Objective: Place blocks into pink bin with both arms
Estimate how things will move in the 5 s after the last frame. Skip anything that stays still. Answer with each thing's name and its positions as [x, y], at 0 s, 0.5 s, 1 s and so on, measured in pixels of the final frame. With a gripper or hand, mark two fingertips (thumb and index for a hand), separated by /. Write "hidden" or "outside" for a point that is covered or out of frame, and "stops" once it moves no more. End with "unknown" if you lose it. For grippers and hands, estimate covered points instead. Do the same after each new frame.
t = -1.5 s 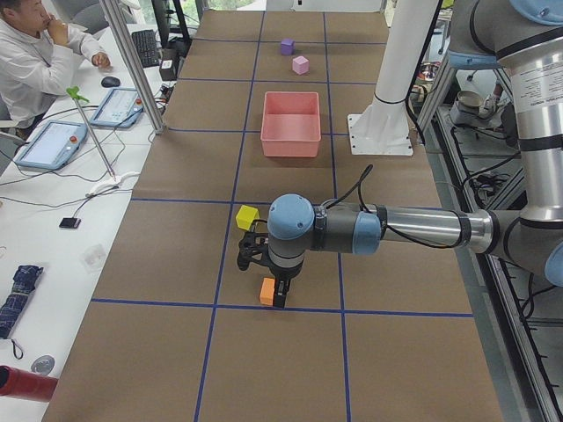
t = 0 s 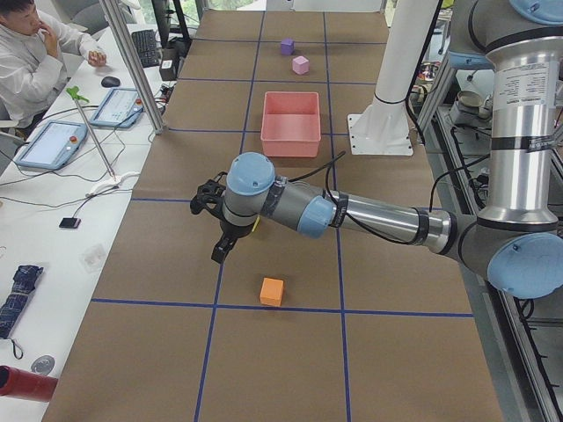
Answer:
yellow block: [247, 217] [248, 218] [248, 219] [248, 219] [248, 219] [249, 209] [254, 171] [260, 133] [279, 105] [293, 116] [303, 125]
hand on the right: [93, 62]/[101, 65] [79, 64]/[87, 67] [65, 65]/[72, 69] [59, 63]/[66, 68] [60, 65]/[67, 70] [61, 74]/[67, 80] [61, 77]/[66, 82] stops
robot's left gripper: [222, 259]/[240, 233] [226, 233]/[244, 211] [240, 220]/[252, 200] [241, 222]/[251, 204] [243, 225]/[253, 207] [244, 226]/[253, 210] [245, 199]/[252, 188] [258, 142]/[263, 131] [280, 113]/[283, 103] [288, 111]/[292, 98] [270, 127]/[280, 115]
robot's right gripper: [289, 1]/outside [288, 2]/outside [288, 3]/outside [288, 3]/outside [288, 3]/outside [289, 3]/outside [288, 3]/outside [289, 4]/outside [288, 6]/[284, 1] [287, 17]/[281, 12] [292, 33]/[284, 27]

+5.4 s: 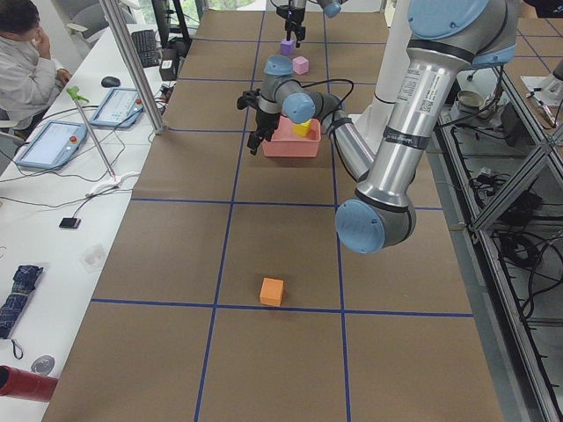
pink block: [300, 65] [300, 65] [300, 65] [301, 66] [298, 66] [293, 67] [287, 66] [283, 84] [279, 104] [276, 122] [276, 122]
robot's left gripper: [253, 156]/[267, 143] [249, 163]/[264, 151] [249, 163]/[264, 151] [250, 163]/[264, 151] [242, 166]/[258, 153] [224, 197]/[244, 183] [226, 237]/[248, 221] [241, 282]/[264, 264] [259, 299]/[277, 275] [273, 314]/[282, 285] [269, 312]/[274, 283]
robot's right gripper: [297, 49]/[288, 43] [301, 61]/[292, 54] [301, 65]/[294, 57] [303, 70]/[296, 62] [302, 70]/[297, 65] [292, 71]/[290, 66] [284, 71]/[285, 66] [283, 84]/[285, 78] [285, 95]/[288, 85] [279, 86]/[281, 77] [270, 63]/[270, 54]

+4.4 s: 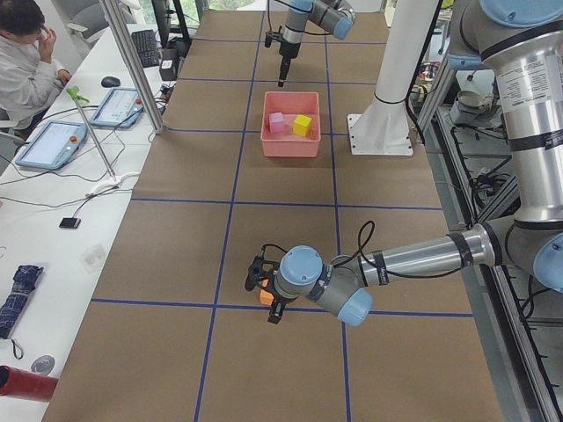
orange block: [272, 292] [272, 292] [272, 293] [272, 293] [271, 293] [269, 289] [264, 270] [256, 213] [261, 167] [269, 136] [279, 131]
hand on the left: [40, 38]/[42, 28] [39, 41]/[42, 32] [37, 43]/[42, 35] [35, 47]/[40, 39] [32, 50]/[35, 43] [30, 52]/[33, 46] [34, 49]/[38, 43] [34, 49]/[39, 43] [36, 48]/[41, 43] [39, 48]/[45, 42] [40, 52]/[47, 47]
robot's left gripper: [273, 313]/[283, 285] [269, 313]/[275, 283] [267, 303]/[273, 275] [266, 298]/[273, 273] [268, 304]/[277, 279] [266, 303]/[275, 281] [260, 285]/[267, 269] [250, 222]/[257, 207] [259, 155]/[263, 142] [278, 121]/[280, 110] [282, 115]/[285, 100]
robot's right gripper: [280, 88]/[282, 78] [270, 66]/[270, 57] [267, 47]/[265, 38] [265, 41]/[263, 33] [266, 41]/[263, 32] [266, 40]/[263, 31] [264, 28]/[259, 19] [267, 16]/[262, 9] [275, 14]/[269, 7] [281, 20]/[275, 13] [282, 21]/[279, 14]

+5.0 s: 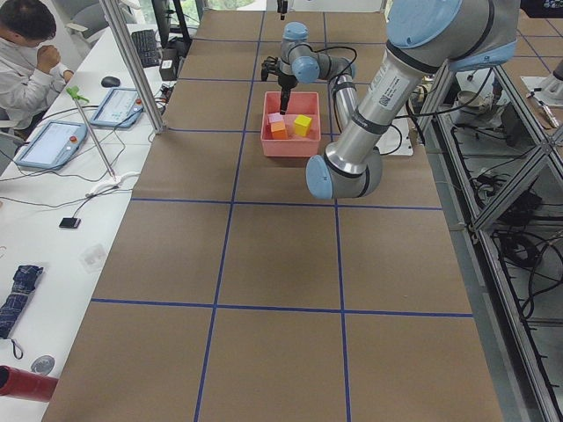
purple block: hidden hidden hidden hidden hidden hidden hidden hidden [275, 57] [281, 70] [288, 83]
hand on the left: [40, 52]/[48, 47] [39, 52]/[45, 46] [37, 52]/[43, 46] [35, 52]/[41, 46] [34, 52]/[40, 45] [35, 55]/[41, 49] [42, 65]/[48, 63] [49, 75]/[56, 77] [53, 80]/[60, 84] outside outside
robot's left gripper: [282, 114]/[285, 100] [283, 113]/[286, 98] [283, 113]/[286, 98] [283, 113]/[286, 98] [283, 113]/[286, 98] [282, 113]/[286, 98] [267, 133]/[276, 119] [249, 170]/[263, 155] [240, 215]/[258, 196] [236, 262]/[252, 237] [238, 270]/[253, 243]
robot's right gripper: [282, 21]/[279, 14] [283, 29]/[284, 23] [284, 40]/[287, 34] [284, 46]/[287, 39] [286, 49]/[289, 42] [285, 51]/[287, 45] [282, 52]/[283, 47] [273, 54]/[274, 49] [269, 56]/[271, 52] [273, 70]/[276, 65] [286, 88]/[289, 82]

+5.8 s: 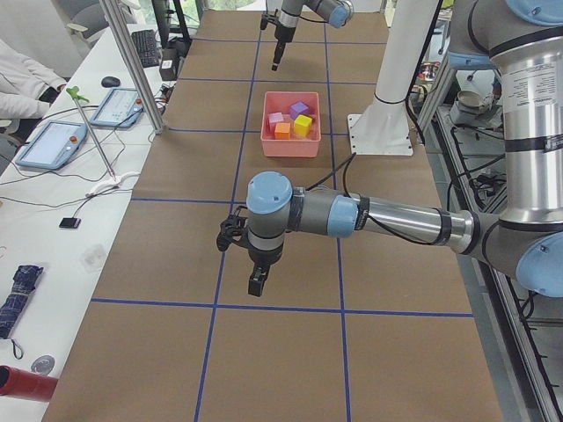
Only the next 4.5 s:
robot's left gripper: [257, 292]/[269, 263] [280, 316]/[286, 282] [282, 316]/[287, 283] [281, 316]/[287, 283] [281, 310]/[287, 277] stops
robot's right gripper: [274, 73]/[277, 63] [258, 42]/[257, 32] [255, 20]/[251, 11] [273, 7]/outside [288, 6]/outside stops

